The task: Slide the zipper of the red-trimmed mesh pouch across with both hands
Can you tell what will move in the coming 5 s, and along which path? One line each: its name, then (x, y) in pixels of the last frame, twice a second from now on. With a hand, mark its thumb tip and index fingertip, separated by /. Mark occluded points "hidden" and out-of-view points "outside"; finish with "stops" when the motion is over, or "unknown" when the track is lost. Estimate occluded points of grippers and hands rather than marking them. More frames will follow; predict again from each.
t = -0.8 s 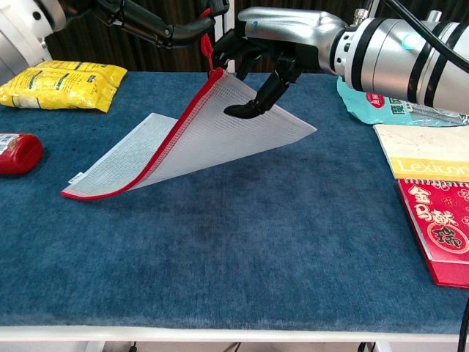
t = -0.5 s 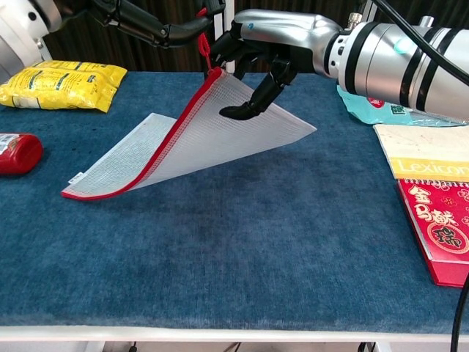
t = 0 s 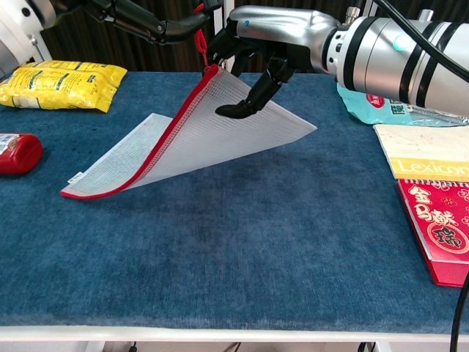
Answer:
red-trimmed mesh pouch: (190, 136) (192, 134) (195, 131) (198, 128) (204, 124) (214, 122) (226, 125) (242, 130) (260, 129) (280, 126) (292, 132)
left robot hand: (206, 16)/(202, 7) (202, 19)/(198, 10) (195, 26)/(192, 17) (180, 53)/(175, 45) (177, 76)/(171, 69) (179, 82)/(174, 76) (187, 82)/(181, 75) (190, 91)/(185, 85) (185, 100)/(180, 94) (169, 109)/(164, 103) (143, 117)/(138, 111)
right robot hand: (216, 111)/(217, 91) (211, 103)/(214, 87) (208, 95)/(214, 83) (213, 91)/(218, 80) (219, 84)/(224, 75) (223, 81)/(230, 74) (225, 88)/(232, 79) (230, 92)/(239, 82) (240, 90)/(249, 80) (262, 90)/(273, 81) (290, 103)/(312, 97)

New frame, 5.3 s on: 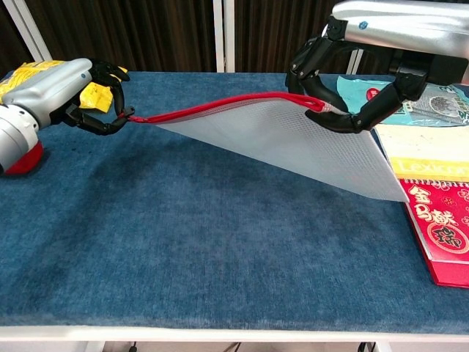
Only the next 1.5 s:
red-trimmed mesh pouch: (289, 138) (287, 142) (264, 154) (249, 174)
left robot hand: (125, 120)/(121, 114) (111, 113)/(106, 108) (105, 107)/(108, 86) (76, 88)/(83, 43)
right robot hand: (306, 113)/(342, 109) (306, 120)/(346, 117) (281, 145)/(309, 137) (293, 214)/(256, 163)

